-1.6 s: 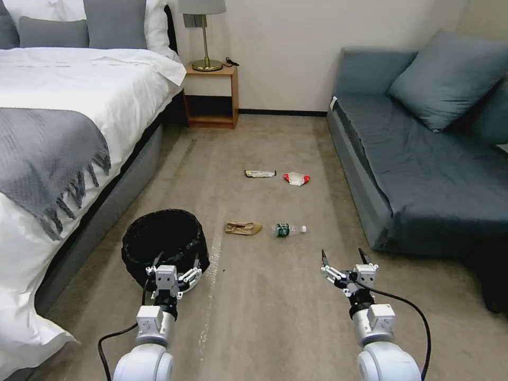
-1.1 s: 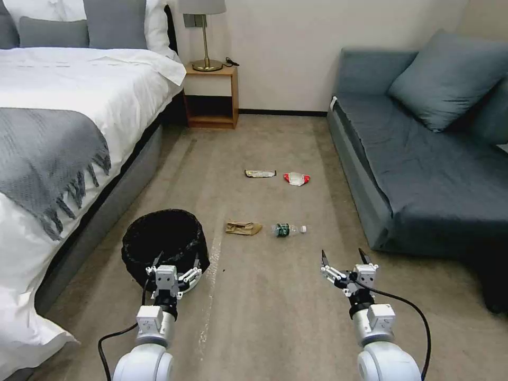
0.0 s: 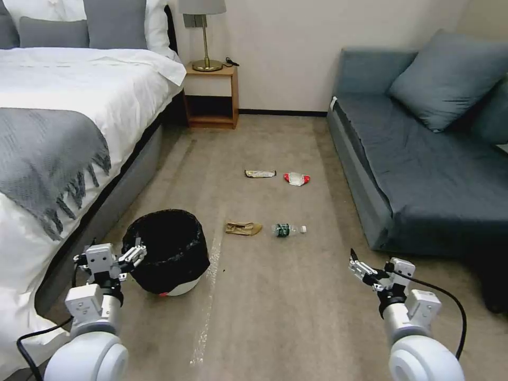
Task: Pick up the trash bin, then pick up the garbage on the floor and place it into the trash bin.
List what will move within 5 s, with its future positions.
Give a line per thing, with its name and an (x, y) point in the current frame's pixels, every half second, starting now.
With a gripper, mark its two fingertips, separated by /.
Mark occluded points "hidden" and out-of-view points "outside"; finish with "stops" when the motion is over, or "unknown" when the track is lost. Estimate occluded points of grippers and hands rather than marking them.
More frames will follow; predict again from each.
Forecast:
trash bin with black liner: (166, 252) (166, 252) (166, 252) (166, 255) (167, 258) (167, 257) (161, 254) (143, 254) (139, 256) (140, 260) (142, 260)
crumpled brown paper bag: (243, 229) (243, 229) (243, 229) (243, 229) (243, 229) (243, 229) (243, 229) (243, 229) (242, 231) (241, 241) (240, 256)
plastic bottle with green label: (288, 230) (288, 230) (288, 230) (288, 230) (288, 230) (288, 230) (288, 230) (288, 230) (288, 233) (289, 242) (291, 257)
red and white wrapper: (297, 179) (297, 179) (297, 179) (297, 179) (297, 179) (297, 179) (297, 179) (297, 179) (297, 180) (298, 186) (299, 195)
yellow and silver wrapper: (260, 173) (260, 173) (260, 173) (260, 173) (260, 173) (260, 173) (260, 173) (260, 173) (260, 175) (260, 180) (260, 189)
robot's left gripper: (94, 241)/(138, 234) (81, 236)/(122, 230) (78, 240)/(114, 231) (108, 256)/(138, 247) (121, 260)/(144, 253) (135, 257)/(143, 254) (125, 243)/(127, 242) (103, 232)/(105, 232) (104, 237)/(107, 237) (110, 242)/(112, 242) (111, 241)/(113, 241)
robot's right gripper: (392, 259)/(354, 251) (406, 268)/(364, 261) (405, 262)/(364, 255) (412, 266)/(370, 259) (414, 272)/(370, 266) (414, 278)/(370, 270) (404, 273)/(363, 263) (396, 270)/(357, 261) (391, 264)/(353, 257) stops

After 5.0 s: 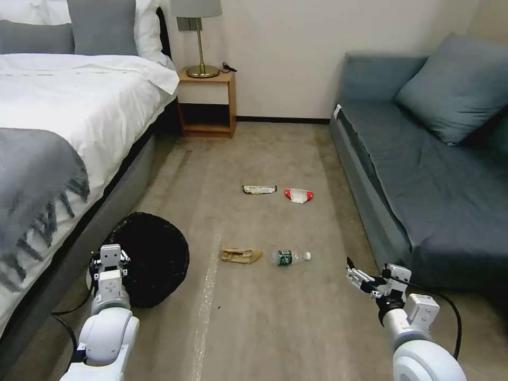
trash bin with black liner: (142, 260) (145, 265) (147, 268) (148, 267) (152, 261) (161, 260) (157, 265) (155, 261) (159, 261) (167, 263) (170, 265)
crumpled brown paper bag: (240, 256) (240, 276) (239, 297) (237, 320) (237, 329) (237, 329) (237, 329) (237, 329) (237, 328) (237, 327) (239, 324)
plastic bottle with green label: (291, 257) (293, 278) (296, 301) (300, 325) (301, 334) (301, 334) (301, 334) (301, 334) (301, 334) hidden hidden
red and white wrapper: (299, 195) (301, 207) (303, 220) (307, 233) (308, 237) stops
yellow and silver wrapper: (260, 189) (260, 200) (260, 212) (260, 224) (260, 229) stops
robot's left gripper: (111, 241)/(113, 241) (113, 244)/(116, 244) (115, 250)/(117, 250) (117, 247)/(119, 247) (121, 241)/(123, 241) (137, 242)/(139, 242) (131, 243)/(133, 243) (130, 241)/(132, 241) (134, 239)/(136, 239) (146, 242)/(148, 242) (148, 243)/(150, 243)
robot's right gripper: (387, 266)/(350, 258) (387, 267)/(350, 260) (386, 271)/(349, 264) (383, 272)/(346, 267) (349, 244)/(318, 254) (303, 270)/(280, 289) (272, 283)/(252, 306) (261, 289)/(243, 315) (250, 305)/(235, 333) (244, 307)/(231, 335) (244, 314)/(237, 331)

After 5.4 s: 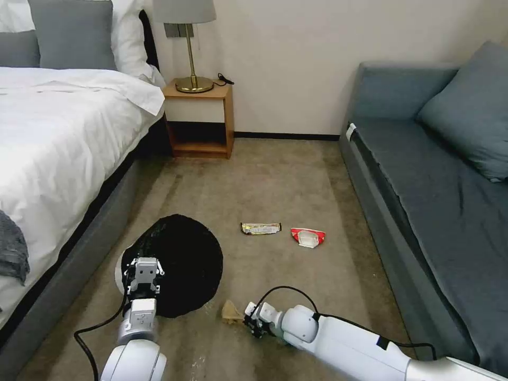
trash bin with black liner: (170, 266) (167, 264) (181, 265) (195, 267) (209, 270) (205, 268) (206, 261) stops
crumpled brown paper bag: (241, 319) (264, 266) (261, 216) (243, 229) (225, 242) (227, 246) (227, 244) (220, 257) (213, 270) (210, 275) (210, 275)
robot's left gripper: (147, 244)/(149, 244) (144, 243)/(146, 243) (156, 244)/(158, 244) (169, 244)/(171, 244) (183, 246)/(185, 246) (181, 246)/(183, 246) (181, 241)/(182, 241) (189, 244)/(191, 244) (184, 243)/(186, 243) stops
robot's right gripper: (245, 318)/(244, 322) (267, 271)/(267, 271) (264, 224)/(264, 224) (227, 235)/(227, 235) (223, 248)/(223, 248) (242, 249)/(229, 258) (259, 240)/(233, 258) (299, 246)/(275, 267) (312, 298)/(295, 327) (310, 312)/(297, 341) (308, 310)/(298, 335)

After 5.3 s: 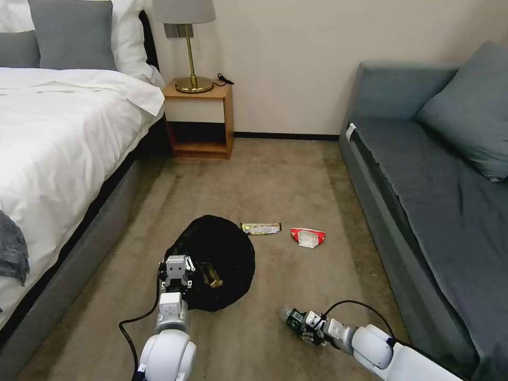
trash bin with black liner: (209, 264) (206, 263) (205, 263) (213, 261) (220, 259) (214, 259) (169, 255) (154, 257) (160, 260) (164, 260) (166, 261)
crumpled brown paper bag: (210, 275) (208, 274) (208, 274) (215, 273) (222, 272) (216, 273) (173, 270) (158, 272) (163, 275) (167, 275) (170, 275)
plastic bottle with green label: (302, 325) (297, 299) (288, 229) (259, 240) (229, 251) (222, 260) (180, 257) (165, 260) (171, 264) (175, 264) (177, 264)
red and white wrapper: (308, 237) (308, 237) (308, 237) (308, 237) (308, 237) (308, 237) (308, 237) (309, 239) (311, 246) (314, 261) (318, 280)
yellow and silver wrapper: (260, 229) (260, 229) (260, 229) (260, 229) (260, 229) (260, 229) (260, 229) (261, 230) (262, 237) (263, 251) (264, 268)
robot's left gripper: (182, 244)/(184, 244) (180, 243)/(182, 243) (176, 242)/(178, 242) (182, 240)/(184, 240) (189, 238)/(191, 238) (185, 238)/(187, 238) (137, 237)/(139, 237) (114, 241)/(116, 240) (126, 243)/(128, 243) (129, 243)/(131, 243) (132, 243)/(134, 243)
robot's right gripper: (302, 315)/(296, 330) (300, 300)/(295, 307) (287, 217)/(280, 221) (243, 230)/(236, 232) (232, 245)/(221, 250) (254, 239)/(228, 249) (319, 232)/(292, 236) (329, 240)/(302, 242) (325, 244)/(299, 246) (324, 245)/(298, 248) (322, 246)/(296, 250)

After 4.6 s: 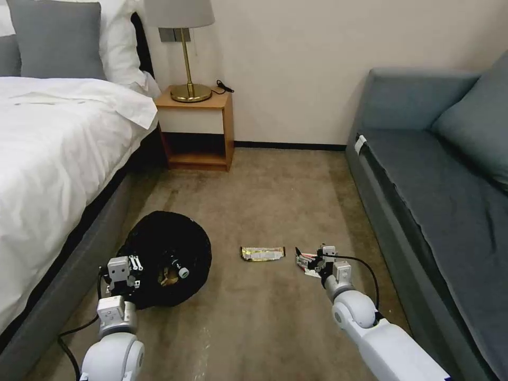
trash bin with black liner: (164, 260) (166, 261) (167, 262) (170, 260) (173, 262) (174, 263) (174, 262) (174, 262) (192, 260) (203, 259) (192, 257)
crumpled brown paper bag: (167, 275) (170, 275) (172, 276) (175, 275) (178, 277) (179, 278) (178, 277) (179, 277) (195, 275) (206, 274) (196, 272)
plastic bottle with green label: (175, 264) (178, 264) (179, 265) (182, 264) (185, 266) (186, 266) (185, 266) (186, 266) (203, 265) (215, 264) (204, 262)
red and white wrapper: (314, 264) (319, 284) (324, 303) (325, 309) (325, 309) (326, 305) (327, 298) (318, 281) (252, 250) (204, 247) (188, 251)
yellow and silver wrapper: (263, 254) (264, 272) (265, 289) (266, 294) stops
robot's left gripper: (129, 243)/(131, 243) (133, 244)/(135, 243) (134, 245)/(136, 245) (137, 243)/(139, 242) (138, 245)/(140, 245) (144, 246)/(146, 246) (142, 244)/(144, 244) (142, 245)/(144, 244) (162, 242)/(164, 242) (182, 239)/(184, 239) (183, 239)/(185, 239)
robot's right gripper: (324, 245)/(297, 248) (322, 247)/(295, 251) (325, 252)/(299, 258) (328, 272)/(305, 284) (331, 297)/(311, 315) (331, 298)/(318, 311) (325, 302)/(322, 304) (310, 270)/(310, 270) (243, 236)/(242, 237) (211, 241)/(211, 241) (230, 246)/(222, 250)

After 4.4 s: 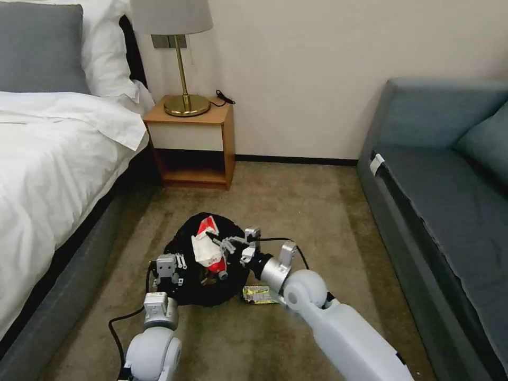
trash bin with black liner: (206, 260) (195, 257) (184, 255) (174, 253) (184, 243) (189, 238) (192, 242) (195, 244) (199, 245) stops
crumpled brown paper bag: (209, 275) (199, 273) (189, 270) (179, 268) (189, 258) (194, 254) (198, 257) (201, 260) (204, 261) stops
plastic bottle with green label: (217, 265) (207, 263) (196, 260) (185, 258) (196, 247) (201, 243) (204, 247) (207, 249) (211, 251) stops
red and white wrapper: (209, 245) (192, 250) (175, 255) (159, 260) (169, 250) (175, 246) (179, 249) (182, 250) (185, 251) stops
robot's left gripper: (179, 240)/(181, 240) (183, 239)/(185, 239) (174, 241)/(176, 241) (142, 237)/(143, 237) (147, 227)/(148, 227) (154, 223)/(155, 223) (158, 228)/(160, 228) (162, 227)/(163, 227) (164, 228)/(166, 228) (170, 229)/(171, 229) (169, 228)/(170, 228)
robot's right gripper: (209, 235)/(209, 235) (227, 247)/(221, 250) (244, 237)/(227, 246) (285, 253)/(262, 265) (285, 284)/(267, 304) (270, 287)/(254, 307) (272, 280)/(257, 301) (284, 285)/(270, 306) (283, 285)/(270, 306) (283, 288)/(274, 303) (281, 294)/(280, 297)

